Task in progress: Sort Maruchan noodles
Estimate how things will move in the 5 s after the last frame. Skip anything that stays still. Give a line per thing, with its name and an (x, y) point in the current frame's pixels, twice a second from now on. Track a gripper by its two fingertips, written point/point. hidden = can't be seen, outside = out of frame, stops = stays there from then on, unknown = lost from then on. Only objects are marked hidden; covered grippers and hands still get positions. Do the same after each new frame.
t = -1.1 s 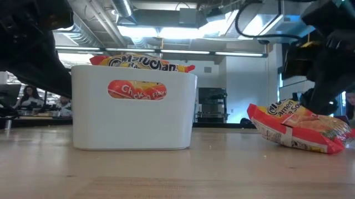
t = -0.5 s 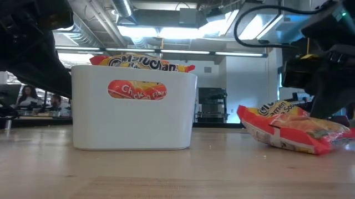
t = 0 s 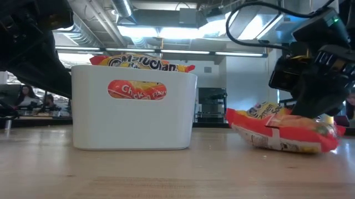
orange Maruchan noodle packet: (284, 129) (277, 130) (262, 125) (212, 86) (163, 46) (137, 51) (132, 66) (145, 65) (153, 64) (160, 61) (159, 67)
orange Maruchan noodle packet: (142, 91) (142, 91) (142, 91) (142, 91) (141, 92) (143, 96) (144, 100) hidden hidden hidden hidden
white plastic bin: (134, 107) (134, 107) (134, 107) (134, 107) (134, 107) (133, 107) (132, 107) (147, 107) (158, 106) (158, 106) (154, 106)
robot's right gripper: (292, 128)/(282, 143) (278, 130)/(271, 138) (267, 122)/(266, 123) (231, 23)/(230, 24) (160, 29)/(160, 29) (151, 61)/(152, 61) (144, 80)/(145, 80) (182, 56)/(179, 61) outside (182, 51)/(182, 52) (174, 91)/(174, 91)

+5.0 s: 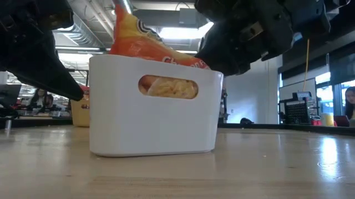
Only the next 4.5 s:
robot's right gripper: (174, 91)/(174, 91) (177, 62)/(177, 62) (230, 18)/(230, 18) (276, 34)/(276, 34) (277, 37)/(277, 37) (287, 38)/(287, 38) (291, 40)/(291, 40) (288, 44)/(288, 44) stops

